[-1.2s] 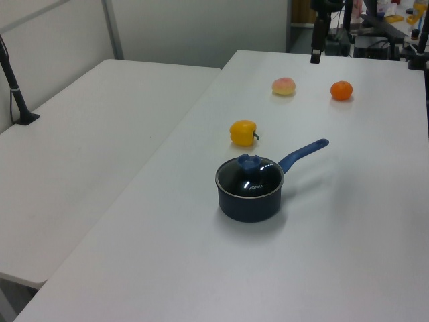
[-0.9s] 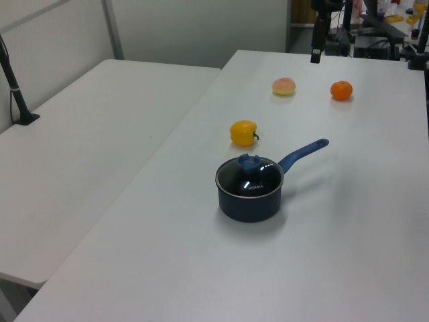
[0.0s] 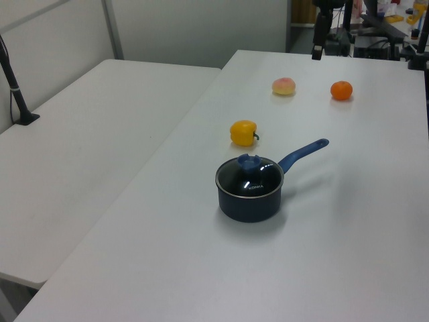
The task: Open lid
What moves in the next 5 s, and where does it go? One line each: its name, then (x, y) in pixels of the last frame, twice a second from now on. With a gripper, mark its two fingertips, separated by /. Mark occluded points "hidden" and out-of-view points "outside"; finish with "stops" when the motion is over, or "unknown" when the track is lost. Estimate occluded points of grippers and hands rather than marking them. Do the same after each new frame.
glass pot lid with blue knob: (249, 176) (249, 176) (249, 176) (249, 176) (249, 176) (249, 176) (249, 176) (249, 176) (249, 176) (248, 174) (251, 160)
black robot gripper: (316, 59)/(321, 49) (316, 72)/(321, 61) (307, 97)/(312, 82) (274, 123)/(283, 108) (257, 145)/(267, 130) (248, 158)/(258, 141) (239, 167)/(251, 150) (240, 172)/(250, 156) (241, 173)/(249, 160) (240, 170)/(247, 160) (242, 154)/(249, 145)

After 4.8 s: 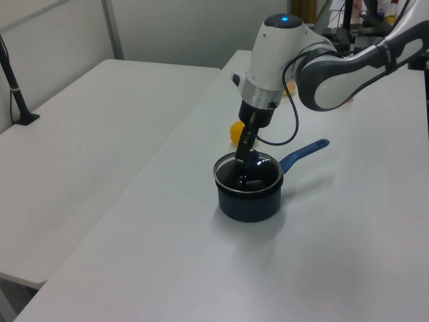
glass pot lid with blue knob: (247, 172) (255, 146) (293, 110) (332, 106) (345, 118) (336, 134) (334, 137) stops
black robot gripper: (239, 166)/(246, 156) (247, 140)/(253, 132) (284, 105)/(289, 97) (325, 102)/(325, 94) (338, 115)/(338, 106) (332, 131)/(333, 121) (332, 133)/(333, 122) (331, 126)/(332, 113) (328, 90)/(329, 78) (324, 59)/(326, 50) (319, 57)/(322, 47)

